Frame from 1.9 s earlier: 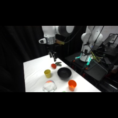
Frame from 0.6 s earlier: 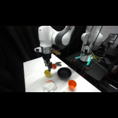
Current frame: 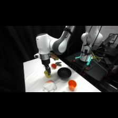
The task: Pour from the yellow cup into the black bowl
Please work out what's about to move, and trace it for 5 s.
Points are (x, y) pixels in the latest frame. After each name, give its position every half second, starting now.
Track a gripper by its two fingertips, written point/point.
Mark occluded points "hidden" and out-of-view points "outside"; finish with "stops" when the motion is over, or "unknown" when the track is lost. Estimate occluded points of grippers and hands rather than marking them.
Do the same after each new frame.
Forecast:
yellow cup: (48, 74) (48, 74) (48, 74) (47, 75) (45, 73) (45, 63) (53, 64) (63, 66) (69, 65) (71, 62) (70, 61)
gripper: (46, 69)/(49, 75) (47, 72)/(49, 78) (48, 74)/(49, 79) (47, 77)/(47, 77) (46, 75)/(46, 75) (45, 64)/(45, 65) (55, 65)/(55, 65) (65, 68)/(66, 68) (71, 63)/(71, 63) (72, 60)/(72, 60) (72, 60)/(72, 60)

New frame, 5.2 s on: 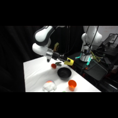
yellow cup: (69, 62) (60, 63) (50, 64) (40, 66) (39, 68) (43, 69) (45, 71) (45, 72) stops
gripper: (70, 61)/(70, 61) (62, 62)/(63, 62) (51, 64)/(51, 64) (39, 67)/(39, 67) (39, 69)/(39, 70) (43, 71)/(43, 71) (45, 73)/(45, 73) (45, 74)/(45, 74) (45, 73)/(45, 75) (43, 70)/(43, 76) (41, 63)/(40, 68)

